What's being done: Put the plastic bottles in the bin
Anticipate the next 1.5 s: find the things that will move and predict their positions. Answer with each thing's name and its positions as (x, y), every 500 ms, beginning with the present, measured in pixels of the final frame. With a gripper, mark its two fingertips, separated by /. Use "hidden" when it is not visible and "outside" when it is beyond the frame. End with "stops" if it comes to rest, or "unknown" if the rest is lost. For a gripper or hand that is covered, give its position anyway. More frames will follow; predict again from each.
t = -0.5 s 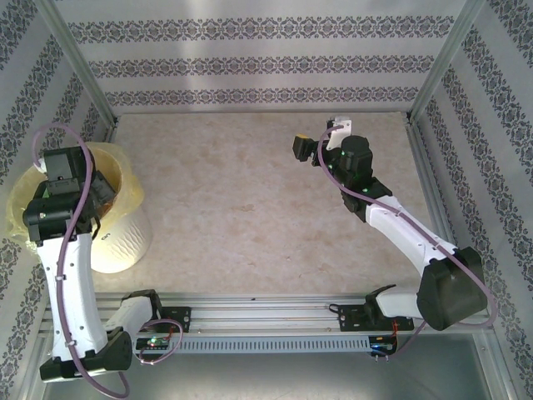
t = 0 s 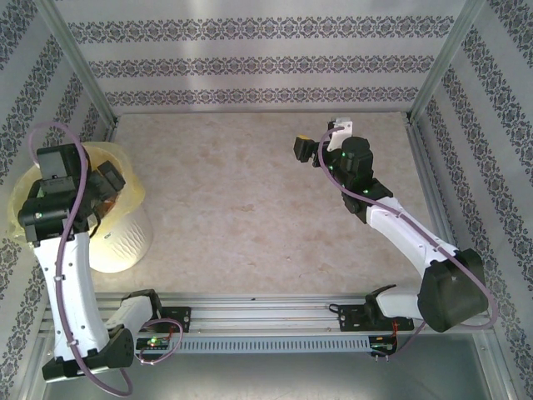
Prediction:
robot's left gripper: (76, 198)/(109, 177) (122, 160)/(149, 146) (181, 155)/(212, 153) (150, 190)/(181, 188)
robot's right gripper: (300, 137)/(329, 134) (315, 137)/(344, 138) (370, 151)/(401, 162) (374, 187)/(401, 198)

